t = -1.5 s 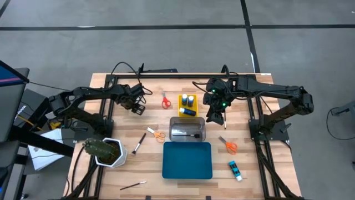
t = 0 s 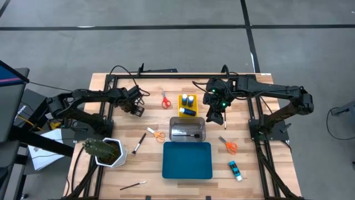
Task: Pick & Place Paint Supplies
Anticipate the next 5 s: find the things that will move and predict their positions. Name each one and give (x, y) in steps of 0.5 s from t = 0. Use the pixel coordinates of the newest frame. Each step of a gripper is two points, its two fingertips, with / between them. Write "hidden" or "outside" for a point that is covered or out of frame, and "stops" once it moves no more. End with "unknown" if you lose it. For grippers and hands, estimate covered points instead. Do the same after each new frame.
thin brown paintbrush: hidden hidden (148, 101) (157, 100) (169, 99) (175, 91) (176, 87) (176, 86) (176, 87) stops
robot's left gripper: (131, 110)/(134, 111) (133, 110)/(133, 110) (140, 108)/(140, 108) (154, 111)/(154, 111) (165, 112)/(165, 112) (174, 101)/(174, 101) (176, 98)/(176, 98) (176, 98)/(176, 98) (176, 99)/(176, 99) (176, 99)/(176, 99) (176, 102)/(176, 104)
robot's right gripper: (207, 121)/(207, 117) (207, 122)/(207, 117) (208, 120)/(209, 115) (208, 114)/(209, 109) (208, 113)/(209, 109) (191, 104)/(192, 100) (184, 92)/(185, 89) (177, 93)/(177, 89) (175, 91)/(174, 88) stops

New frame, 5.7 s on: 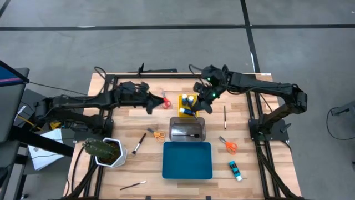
thin brown paintbrush: (192, 111) (190, 118) (188, 124) (186, 131) (186, 130) hidden hidden hidden hidden (187, 124) (187, 124)
robot's left gripper: (164, 99)/(165, 101) (151, 84)/(153, 86) (149, 87)/(151, 89) (138, 88)/(141, 90) stops
robot's right gripper: (191, 111)/(191, 111) (191, 115)/(191, 115) (188, 121)/(188, 120) (187, 132)/(187, 131) (188, 132)/(188, 132) (187, 133)/(187, 133) (191, 135)/(191, 135) (190, 136)/(190, 134) (187, 131)/(187, 127) (189, 105)/(191, 101) (203, 96)/(207, 93)

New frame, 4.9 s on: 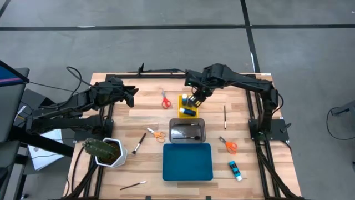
thin dark paintbrush: (225, 117) (225, 117) (225, 117) (225, 117) (225, 117) (224, 117) (223, 117) (220, 113) (211, 111) (200, 119) (189, 126)
robot's left gripper: (136, 86)/(139, 88) (137, 87)/(140, 89) (142, 87)/(145, 89) stops
robot's right gripper: (201, 96)/(204, 93) (217, 108)/(222, 106) (223, 121)/(226, 121) (224, 127)/(228, 126) (224, 128)/(227, 128) (224, 130)/(226, 129) (225, 129)/(225, 129) (224, 126)/(224, 126) (219, 122)/(219, 122) (208, 124)/(208, 124) (198, 128)/(198, 128)

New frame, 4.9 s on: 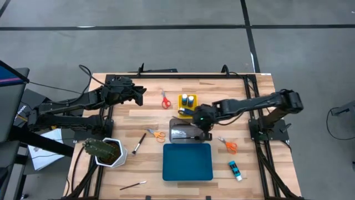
thin dark paintbrush: (190, 123) (186, 133) (186, 134) (185, 135) (185, 137) stops
robot's left gripper: (144, 86)/(146, 88) (144, 87)/(146, 89) (145, 89)/(147, 91) (145, 89)/(148, 91) (145, 89)/(148, 91) (145, 89)/(148, 91) (145, 89)/(148, 91) (146, 89)/(148, 91) (148, 79)/(150, 80) (166, 77)/(169, 78) (159, 98)/(163, 99)
robot's right gripper: (199, 127)/(199, 127) (201, 130)/(201, 130) (200, 130)/(200, 130) (199, 130)/(199, 130) (198, 129)/(199, 127) (184, 116)/(184, 115) (186, 103)/(187, 102) (192, 110)/(193, 109) (197, 106)/(198, 105) (201, 102)/(202, 101) (204, 101)/(205, 100)

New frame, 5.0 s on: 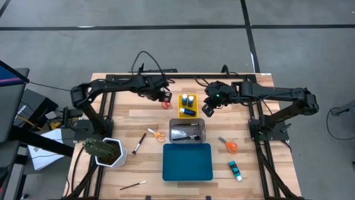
red-handled scissors: (165, 101) (165, 101) (165, 101) (165, 101) (165, 101) (165, 101) (165, 101) (166, 100) (167, 98) (169, 98) (173, 101)
robot's left gripper: (159, 98)/(163, 99) (161, 102)/(164, 102) (161, 101)/(164, 101) (161, 100)/(164, 101) (161, 102)/(164, 102) (161, 102)/(164, 103) (161, 104)/(163, 104) (161, 103)/(161, 103) (161, 100)/(161, 100) (165, 98)/(165, 98) (170, 102)/(170, 102)

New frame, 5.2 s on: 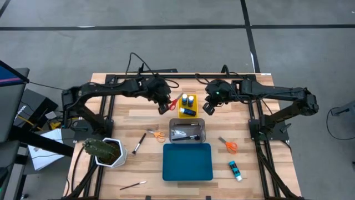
red-handled scissors: (175, 103) (180, 114) (182, 129) (182, 143) (185, 154) (186, 159) (183, 159) (183, 158) (186, 159) (181, 157) (180, 157)
robot's left gripper: (171, 103)/(171, 103) (177, 115)/(177, 115) (179, 126)/(179, 126) (178, 142)/(178, 142) (181, 153)/(181, 153) (183, 156)/(183, 156) (177, 155)/(177, 155) (180, 156)/(180, 156) (182, 157)/(182, 157) (177, 154)/(177, 154) (176, 153)/(176, 154)
robot's right gripper: (206, 99)/(207, 98) (205, 97)/(206, 96) (201, 96)/(202, 96) (211, 101)/(212, 100) (225, 125)/(225, 124) (230, 130)/(230, 128) (230, 128)/(230, 127) stops

